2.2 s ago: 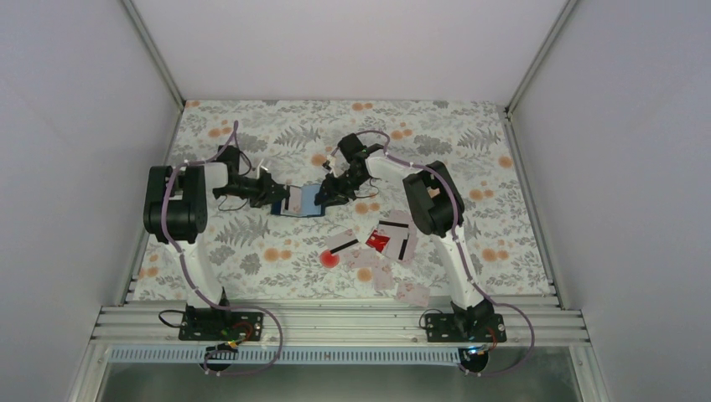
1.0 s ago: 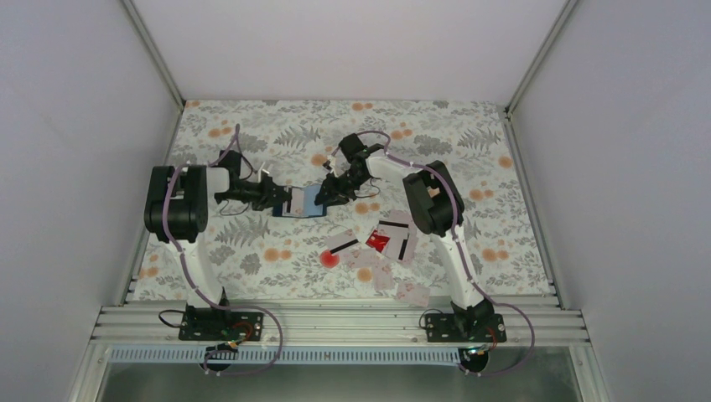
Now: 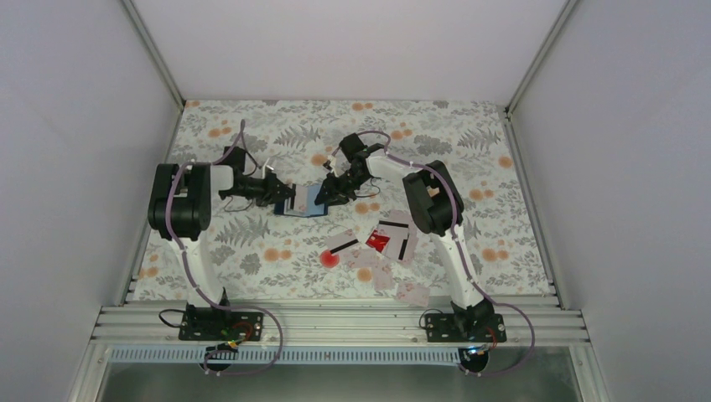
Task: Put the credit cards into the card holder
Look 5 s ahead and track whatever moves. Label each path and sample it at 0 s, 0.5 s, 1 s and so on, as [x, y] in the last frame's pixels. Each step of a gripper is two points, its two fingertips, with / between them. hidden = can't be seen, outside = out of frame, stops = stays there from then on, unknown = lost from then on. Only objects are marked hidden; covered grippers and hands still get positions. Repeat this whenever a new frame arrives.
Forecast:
robot's right gripper: [317, 205]/[322, 206] [317, 204]/[322, 206] [312, 195]/[333, 201] [342, 200]/[351, 200] [337, 202]/[343, 203] [334, 203]/[338, 203] stops

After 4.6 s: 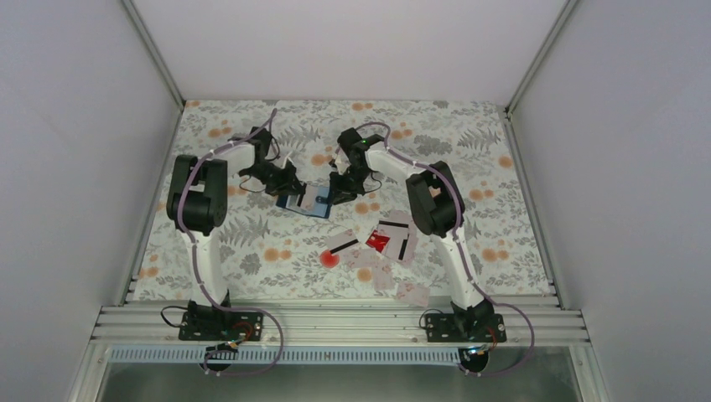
blue card holder: [304, 199] [304, 199] [304, 199] [304, 199] [303, 199] [304, 199] [307, 198] [310, 197] [312, 194] [310, 187] [311, 185]
pale card with black stripe: [306, 197] [309, 198] [312, 200] [313, 200] [313, 200] [315, 201] [315, 200] [318, 198] [320, 193] [319, 182] [318, 180]
robot's left gripper: [304, 194]/[304, 193] [308, 196]/[308, 196] [311, 196]/[312, 196] [310, 197]/[316, 195] [311, 196]/[317, 194] [314, 194]/[314, 194] [315, 193]/[315, 193] [317, 193]/[317, 193] [317, 187]/[317, 187] [316, 177]/[317, 176] [317, 175]/[317, 175]
robot's right gripper: [328, 203]/[333, 204] [328, 203]/[333, 203] [328, 203]/[333, 203] [328, 202]/[332, 203] [327, 202]/[331, 202] [327, 201]/[332, 202] [332, 191]/[343, 193] [317, 185]/[328, 189] [314, 188]/[324, 193] [322, 187]/[333, 192] [321, 182]/[327, 186]

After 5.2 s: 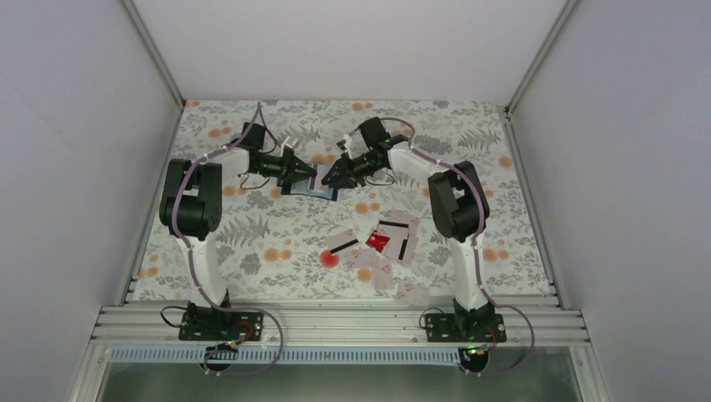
blue card holder: [311, 183] [312, 183] [317, 190] [324, 193] stops
robot's left gripper: [316, 174]/[317, 174] [316, 176]/[317, 174] [313, 189]/[320, 180] [300, 195]/[313, 186] [289, 201]/[303, 196] [296, 202]/[302, 200] [296, 204]/[302, 202] [289, 196]/[296, 194] [283, 179]/[293, 178] [300, 175]/[315, 181] [350, 182]/[365, 203]
robot's right gripper: [323, 183]/[326, 185] [324, 182]/[324, 183] [325, 186]/[326, 186] [332, 191]/[333, 192] [332, 192]/[333, 192] [315, 190]/[322, 192] [304, 191]/[314, 194] [301, 193]/[311, 196] [309, 182]/[320, 184] [339, 183]/[362, 182] [379, 202]/[409, 205]

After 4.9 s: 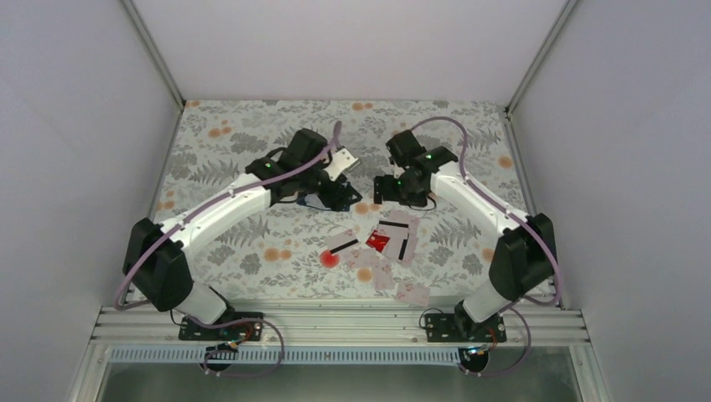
pale card with black stripe: [393, 229] [393, 229] [393, 229] [393, 229] [393, 229] [393, 229] [393, 229] [393, 229] [394, 227] [398, 211] [402, 171]
robot's left gripper: [346, 180]/[360, 199] [368, 205]/[373, 239] [378, 214]/[378, 243] [384, 210]/[382, 237] [386, 214]/[383, 239] [384, 217]/[382, 241] [387, 216]/[384, 238] [387, 218]/[385, 237] [387, 218]/[385, 234] [389, 210]/[389, 226] [389, 166]/[394, 180]
robot's right gripper: [375, 199]/[406, 201] [396, 218]/[430, 224] [418, 218]/[452, 231] [424, 214]/[458, 226] [426, 214]/[459, 226] [424, 215]/[457, 226] [422, 215]/[455, 226] [421, 215]/[454, 226] [421, 213]/[454, 224] [425, 199]/[458, 211] [419, 173]/[447, 186]

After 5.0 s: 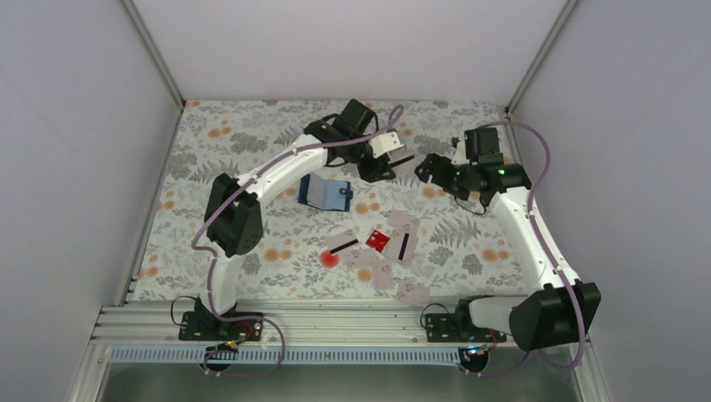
pale card with black stripe: [402, 165] [406, 156] [407, 153] [406, 150] [406, 148] [394, 143] [375, 149] [368, 151] [365, 152] [364, 151] [357, 151]
robot's left gripper: [389, 163]/[394, 177] [392, 153]/[399, 166] [392, 153]/[399, 165] [392, 150]/[398, 162] [383, 137]/[399, 164] [347, 107]/[370, 136] [352, 127]/[354, 144] [355, 138]/[353, 147] [357, 144]/[355, 148] stops
robot's right gripper: [417, 170]/[444, 183] [408, 153]/[421, 163] [410, 153]/[417, 159] [411, 153]/[413, 154] [410, 150]/[411, 150] [402, 141]/[402, 141] [382, 146]/[382, 146] [377, 146]/[377, 146] [373, 147]/[373, 147] [372, 148]/[372, 144] [371, 141]/[385, 137]

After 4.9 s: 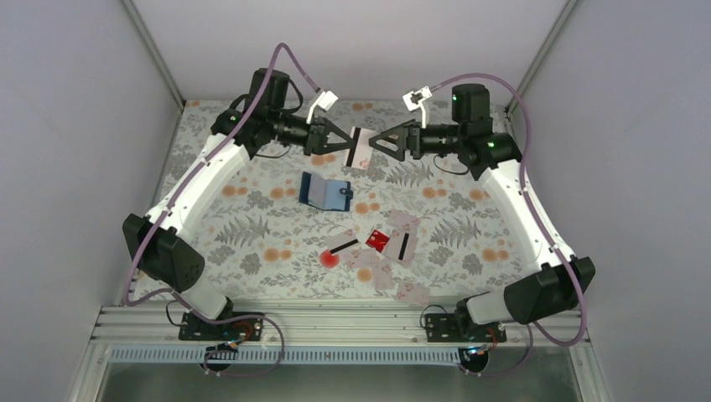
pale card with black stripe: [360, 149] [345, 161] [331, 173] [323, 183] [321, 185] [321, 187] [319, 190] stops
robot's left gripper: [353, 143]/[354, 143] [343, 148]/[343, 148] [329, 169]/[330, 169] [319, 178]/[319, 178] [315, 182]/[316, 182] [317, 182]/[318, 182] [316, 186]/[316, 186] stops
robot's right gripper: [370, 142]/[381, 136] [374, 150]/[392, 153] [355, 172]/[373, 176] [348, 190]/[364, 193] [344, 192]/[360, 195] [342, 192]/[358, 195] [341, 192]/[357, 196] [340, 194]/[356, 198] stops

